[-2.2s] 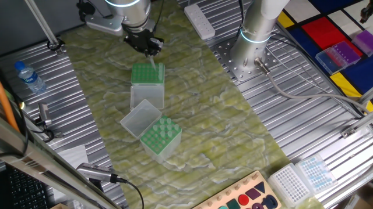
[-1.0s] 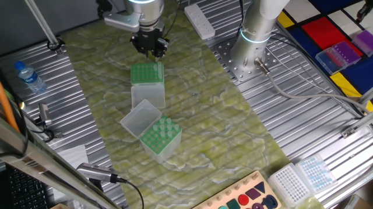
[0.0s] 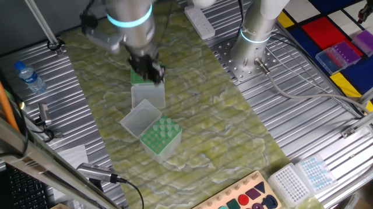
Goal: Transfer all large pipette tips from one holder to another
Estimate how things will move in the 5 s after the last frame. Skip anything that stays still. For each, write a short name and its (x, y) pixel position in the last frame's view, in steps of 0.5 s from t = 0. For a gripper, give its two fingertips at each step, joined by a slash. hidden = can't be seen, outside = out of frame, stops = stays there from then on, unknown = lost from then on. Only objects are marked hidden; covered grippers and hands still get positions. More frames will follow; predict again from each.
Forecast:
large clear pipette tip: (156, 130) (156, 130) (156, 130) hidden hidden hidden (156, 130) (156, 131) (155, 129) (153, 120) (149, 105)
gripper: (156, 85)/(147, 80) (161, 113)/(153, 106) (156, 126)/(153, 122) (154, 129)/(151, 125) (154, 131)/(150, 125) (156, 130)/(152, 125) (156, 129)/(153, 125) (154, 128)/(153, 126) (153, 122)/(152, 121) (150, 112)/(149, 110) (145, 99)/(144, 97)

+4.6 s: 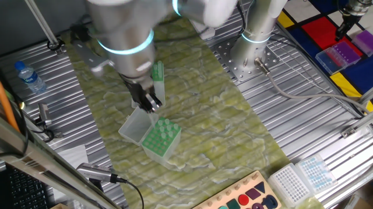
large clear pipette tip: (152, 118) (148, 101) (146, 81) (148, 67) (152, 63) (151, 65) (152, 64) (152, 64) (153, 64) (154, 66) (156, 71)
gripper: (149, 110)/(147, 108) (145, 95)/(143, 93) (141, 74)/(139, 72) (144, 59)/(142, 58) (149, 56)/(147, 55) (148, 57)/(146, 56) (150, 56)/(147, 56) (150, 56)/(148, 55) (152, 56)/(149, 56) (152, 59)/(149, 58) (154, 61)/(147, 59)

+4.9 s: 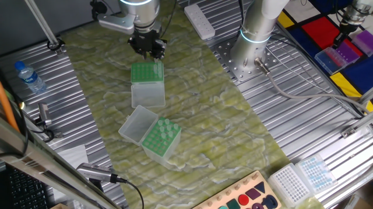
gripper: (153, 60)/(149, 59) (155, 71)/(145, 67) (158, 97)/(149, 91) (166, 123)/(158, 116) (162, 133)/(158, 129) (165, 138)/(159, 133) stops

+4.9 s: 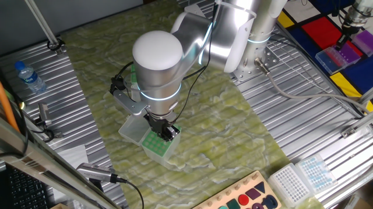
large clear pipette tip: hidden hidden hidden hidden (167, 138) (160, 128) (151, 116) (144, 100) (140, 75) (147, 69) (150, 70)
gripper: (165, 139)/(161, 135) (167, 136)/(163, 132) (166, 135)/(163, 133) (164, 134)/(162, 132) (165, 132)/(163, 130) (162, 128)/(159, 126) (151, 114)/(148, 112) (139, 93)/(136, 92) (137, 68)/(134, 67) (143, 65)/(141, 64) (150, 64)/(147, 63)

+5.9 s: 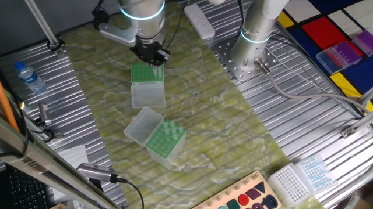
gripper: (154, 66)/(151, 65) (153, 67)/(151, 66) (153, 68)/(149, 67) (156, 73)/(146, 69) (159, 92)/(150, 86) (169, 120)/(161, 113) (168, 132)/(160, 124) (167, 134)/(160, 127) (167, 134)/(163, 130) stops

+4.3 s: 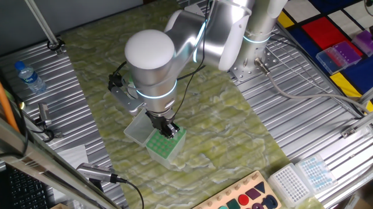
large clear pipette tip: hidden hidden hidden (168, 134) (168, 132) (169, 130) (169, 127) (163, 115) (150, 91) (146, 78) (145, 68)
gripper: (167, 135)/(163, 131) (168, 133)/(164, 130) (168, 133)/(165, 130) (167, 130)/(165, 128) (168, 126)/(166, 124) (170, 124)/(168, 122) (166, 119)/(164, 117) (159, 108)/(156, 107) (146, 86)/(144, 85) (139, 62)/(137, 61) (141, 58)/(138, 58)

